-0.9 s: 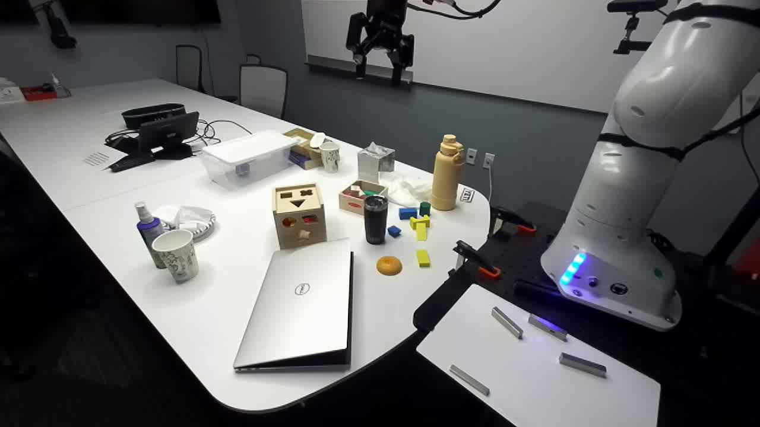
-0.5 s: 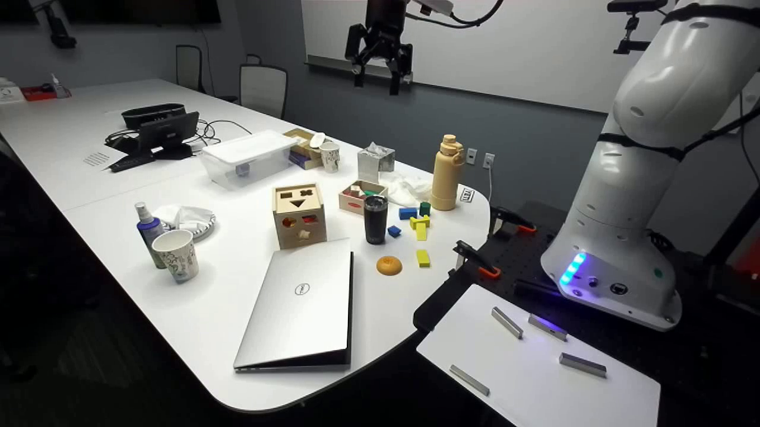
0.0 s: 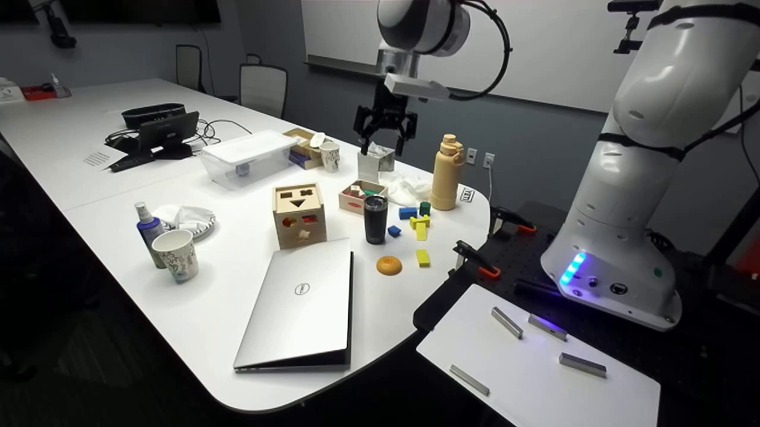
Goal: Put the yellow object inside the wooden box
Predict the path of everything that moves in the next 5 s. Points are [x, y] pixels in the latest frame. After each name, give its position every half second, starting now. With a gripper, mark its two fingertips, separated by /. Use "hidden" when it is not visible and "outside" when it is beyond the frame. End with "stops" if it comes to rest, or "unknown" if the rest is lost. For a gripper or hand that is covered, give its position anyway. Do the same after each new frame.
round orange-yellow toy: [389, 266] [389, 266] [389, 266] [389, 266] [389, 266] [389, 266] [386, 266] [366, 232] [347, 198] [352, 181] [357, 164]
gripper: [396, 155]/[365, 154] [414, 207]/[383, 210] [418, 243]/[388, 250] [407, 257]/[378, 265] [405, 258]/[377, 266] [399, 259]/[374, 266] [398, 260]/[375, 266] [383, 246]/[359, 251] [359, 196]/[335, 200] [358, 161]/[336, 165] [367, 160]/[347, 164]

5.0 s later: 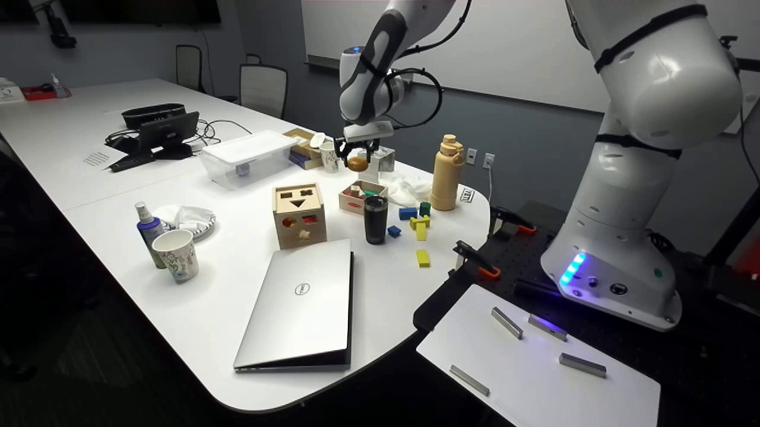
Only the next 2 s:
round orange-yellow toy: [357, 164] [369, 171] [370, 179] [371, 187] [372, 193]
gripper: [367, 160]/[347, 164] [379, 168]/[360, 173] [380, 174]/[362, 179] [377, 174]/[357, 180] [376, 166]/[353, 171]

